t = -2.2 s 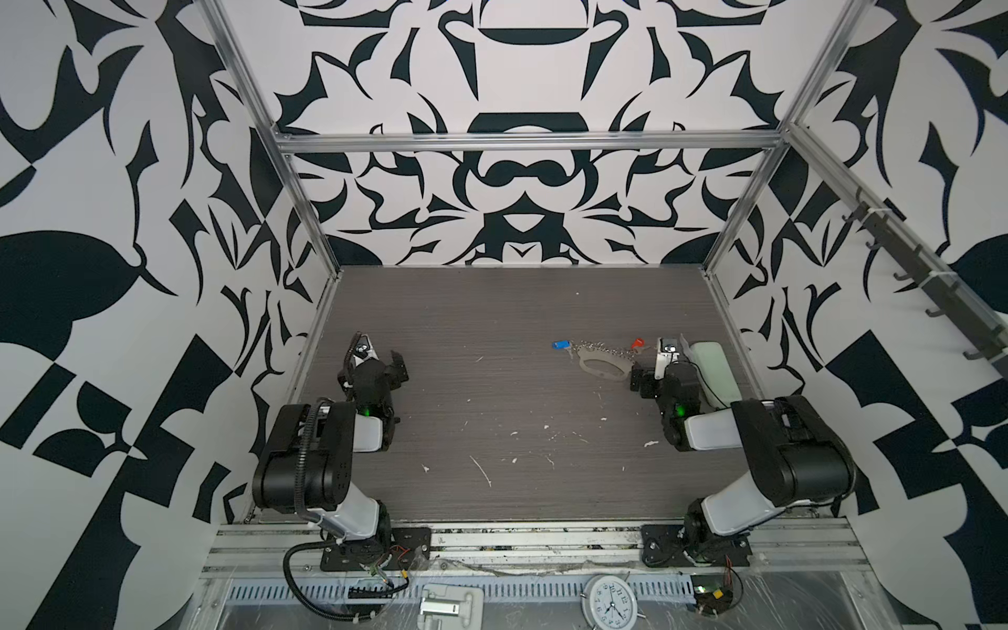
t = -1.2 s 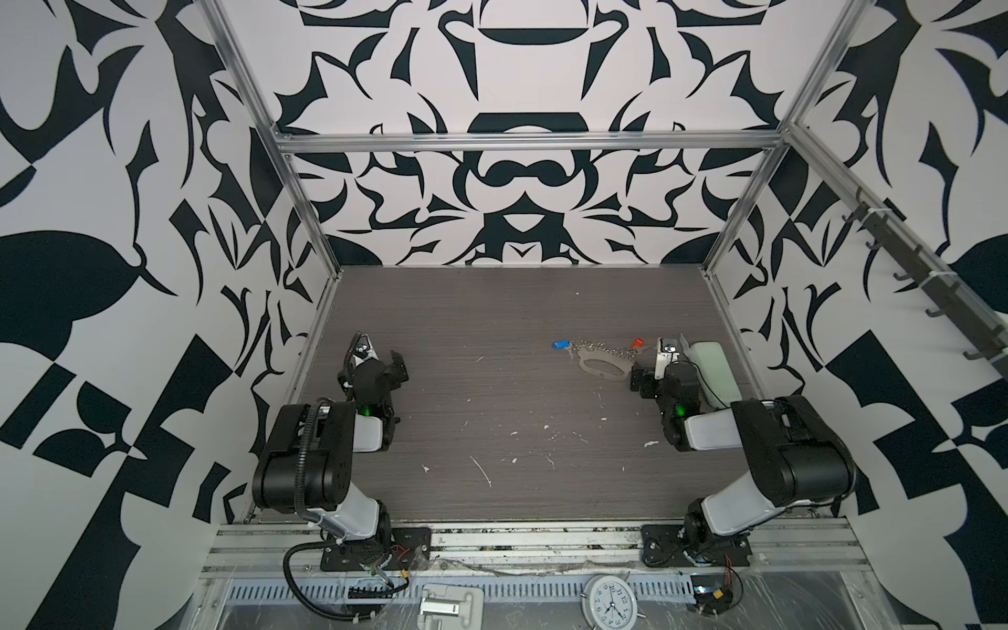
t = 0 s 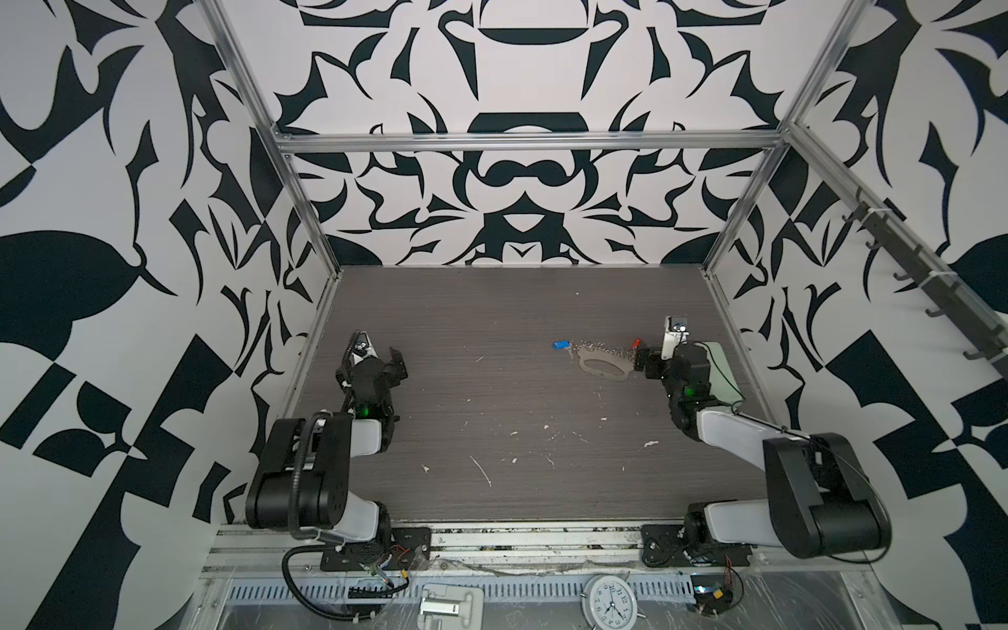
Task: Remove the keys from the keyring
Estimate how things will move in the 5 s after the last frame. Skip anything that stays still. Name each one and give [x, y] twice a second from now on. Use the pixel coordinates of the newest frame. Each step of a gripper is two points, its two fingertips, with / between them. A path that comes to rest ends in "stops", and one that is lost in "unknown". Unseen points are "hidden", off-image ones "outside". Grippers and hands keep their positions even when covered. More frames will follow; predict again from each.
large flat metal keyring: [603, 361] [603, 361] [603, 361] [603, 361] [603, 361] [604, 361] [605, 362] [605, 362] [596, 360] [564, 363] [548, 366]
robot's left gripper: [350, 361]/[389, 349] [335, 347]/[364, 317] [372, 344]/[385, 317] [427, 352]/[440, 336] [443, 361]/[460, 347] [444, 368]/[460, 353] [444, 370]/[461, 355] [445, 370]/[462, 355] [453, 364]/[473, 353] [473, 356]/[491, 352] [511, 379]/[529, 382]
robot's right gripper: [641, 343]/[681, 344] [658, 325]/[690, 344] [637, 347]/[652, 355] [626, 350]/[638, 356] [565, 335]/[579, 333] [569, 347]/[579, 343] [569, 345]/[577, 341] [574, 345]/[576, 344] [571, 341]/[571, 341] [555, 347]/[556, 347] [543, 348]/[543, 348]

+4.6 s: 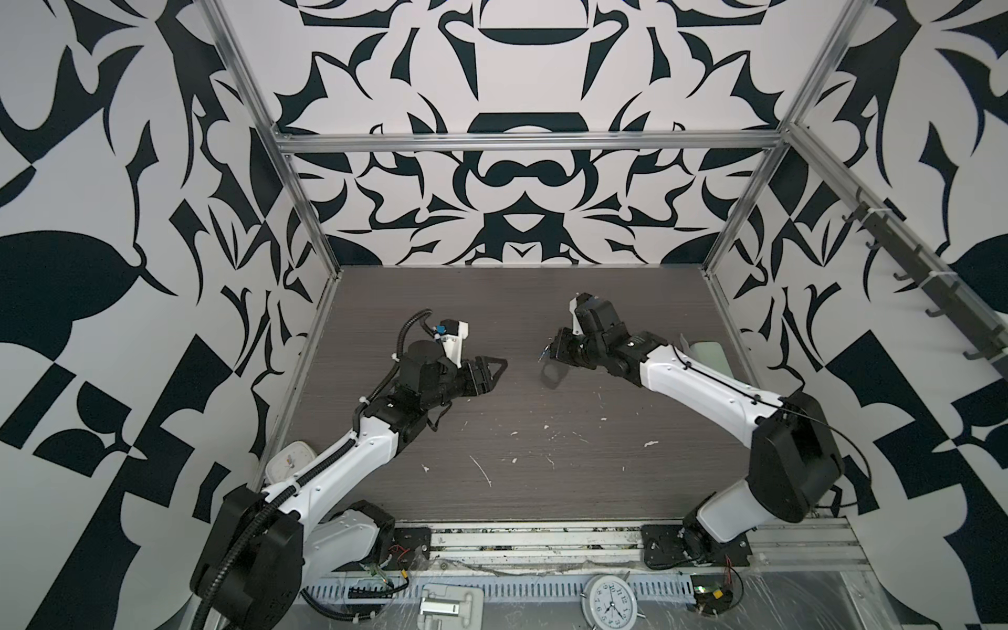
large flat metal keyring: [554, 364] [546, 366] [537, 369] [532, 370] [532, 369] [533, 367] [530, 366] [528, 368] [527, 380] [523, 382] [519, 394]
key with red tag: hidden hidden [535, 408] [535, 406] [535, 404] [535, 403] [527, 398] [519, 395] [537, 421] [534, 424] [522, 438]
robot's left gripper: [488, 365]/[506, 363] [510, 378]/[527, 381] [509, 355]/[528, 363] [515, 360]/[535, 373] [488, 349]/[513, 360] [495, 352]/[518, 362] [503, 339]/[523, 347] [515, 344]/[521, 348] [511, 358]/[517, 361] [508, 361]/[515, 364] [502, 381]/[509, 383]
robot's right gripper: [552, 346]/[552, 347] [541, 347]/[541, 348] [535, 350]/[535, 351] [533, 351]/[533, 351] [531, 352]/[531, 352] [534, 349]/[534, 350] [533, 350]/[533, 350] [534, 347]/[534, 347] [533, 353]/[533, 354] [542, 353]/[546, 362] [566, 353]/[574, 355]

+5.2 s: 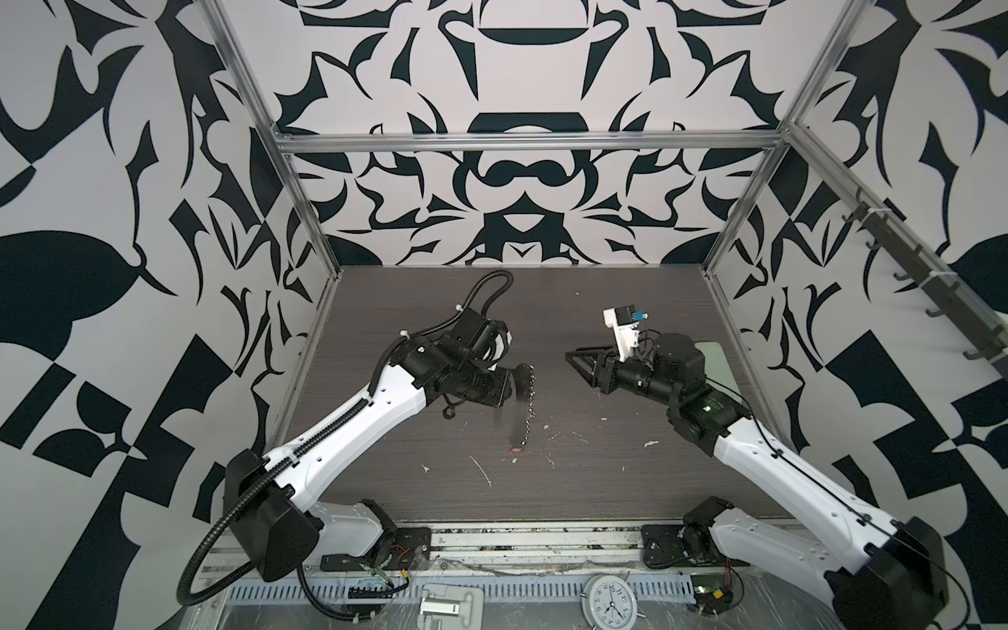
large flat metal keyring: [518, 403] [506, 433] [505, 437] [504, 439] [506, 439] [506, 439] [508, 438] [509, 424] [509, 398] [517, 406] [522, 414]
key with red tag: [517, 449] [510, 479] [506, 483] [502, 487] [503, 490] [506, 491] [508, 490] [503, 474] [501, 424] [514, 441] [519, 457]
robot's left gripper: [502, 392]/[510, 393] [493, 424]/[500, 425] [492, 426]/[499, 428] [493, 428]/[500, 430] [494, 428]/[501, 430] [495, 428]/[502, 431] [496, 429]/[502, 431] [484, 412]/[503, 418] [478, 375]/[504, 386] [512, 364]/[524, 378] [523, 379]/[529, 388]
robot's right gripper: [566, 356]/[576, 352] [541, 391]/[549, 378] [534, 409]/[539, 396] [533, 409]/[537, 398] [528, 403]/[533, 391] [526, 402]/[529, 391] [527, 398]/[527, 397] [531, 393]/[531, 392] [533, 382]/[533, 381] stops

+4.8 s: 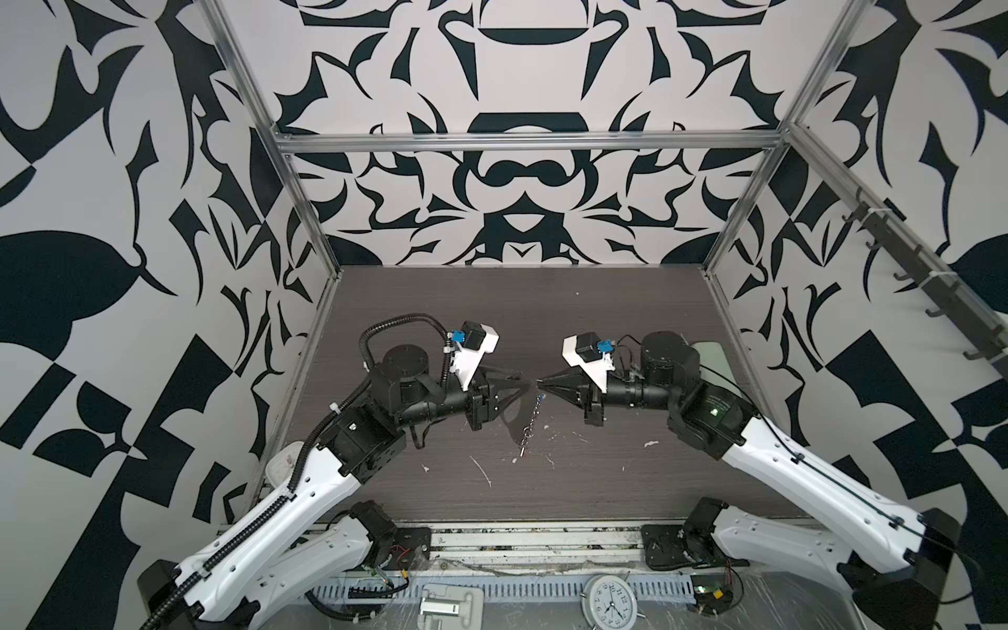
large flat metal keyring: [521, 414] [523, 413] [524, 413] [522, 410] [519, 411] [517, 416] [517, 419] [531, 417] [545, 418] [542, 426] [533, 420]
key with red tag: [518, 457] [520, 457] [519, 455] [518, 448] [516, 450] [515, 460] [515, 466] [537, 457] [587, 480] [576, 473] [559, 468]
robot's left gripper: [521, 376]/[528, 386] [526, 381]/[532, 391] [530, 383]/[533, 388] [532, 382]/[536, 388] [528, 381]/[531, 388] [528, 382]/[531, 389] [523, 383]/[527, 396] [519, 380]/[528, 402] [527, 390]/[531, 399] [525, 407]/[526, 409] [512, 378]/[525, 398]

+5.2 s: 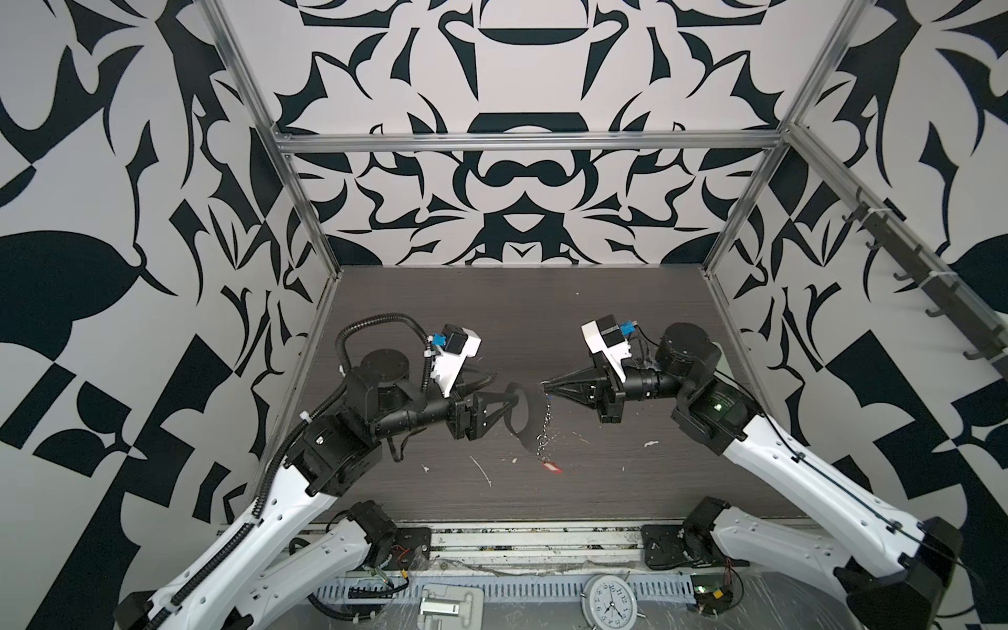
large flat metal keyring: [529, 417] [537, 402] [539, 394] [536, 410] [531, 419] [525, 431] [522, 440] [521, 448] [522, 449] [535, 452] [528, 411]
key with blue tag: hidden hidden hidden hidden hidden hidden [565, 421] [567, 431] hidden hidden [561, 394]
key with red tag: [551, 466] [537, 456] [536, 449] [538, 467] [540, 472] [524, 488] [516, 501] [505, 516] [520, 501] [560, 496] [531, 470]
robot's left gripper: [498, 375]/[517, 399] [508, 379]/[522, 394] [524, 378]/[527, 389] [520, 390]/[520, 394] [517, 405]/[517, 406] [512, 414]/[512, 414] [509, 418]/[509, 418] [510, 421]/[510, 421] [515, 415]/[515, 414] [503, 390]/[509, 392] [491, 385]/[499, 395]
robot's right gripper: [546, 387]/[546, 387] [566, 367]/[566, 367] [562, 364]/[562, 363] [560, 369]/[560, 369] [560, 374]/[560, 374] [560, 392]/[560, 391] [559, 403]/[559, 403] [562, 413]/[562, 413] [564, 423]/[564, 423] [564, 414]/[564, 413] [562, 366]/[562, 366]

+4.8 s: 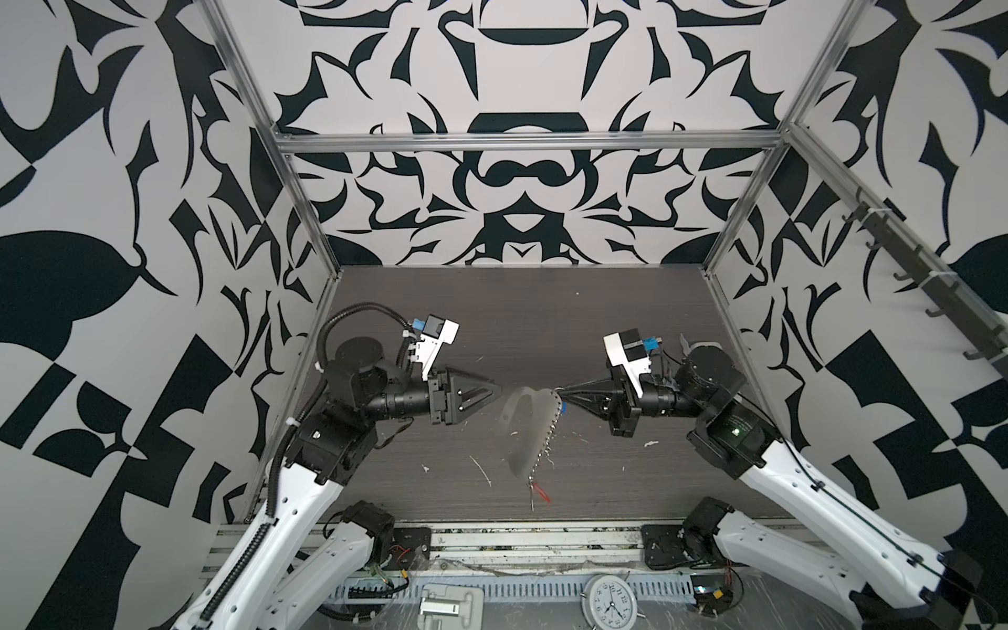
large flat metal keyring: [531, 430] [525, 389] [522, 387] [519, 401] [524, 412] [530, 419] [529, 406] [527, 407] [531, 417] stops
key with blue tag: [562, 408] [559, 379] [563, 376] [563, 398] [563, 411] [566, 413] [560, 401] [552, 401] [554, 411] stops
key with red tag: [542, 493] [518, 445] [511, 433] [507, 444] [526, 450] [544, 451] [503, 444] [512, 452] [534, 460] stops
robot's left gripper: [493, 383]/[502, 391] [491, 378]/[498, 389] [498, 373]/[498, 373] [498, 388]/[498, 388] [499, 387]/[500, 388] [492, 375]/[502, 376] [518, 377]/[528, 388] [528, 368]/[535, 378] [543, 383]/[547, 391] [547, 390]/[549, 395] [549, 391]/[551, 394]
robot's right gripper: [560, 392]/[560, 392] [565, 348]/[565, 348] [560, 354]/[560, 354] [566, 384]/[566, 384] [564, 396]/[564, 395] [563, 398]/[563, 397] [558, 379]/[558, 379] [552, 380]/[552, 380] [552, 393]/[552, 392] stops

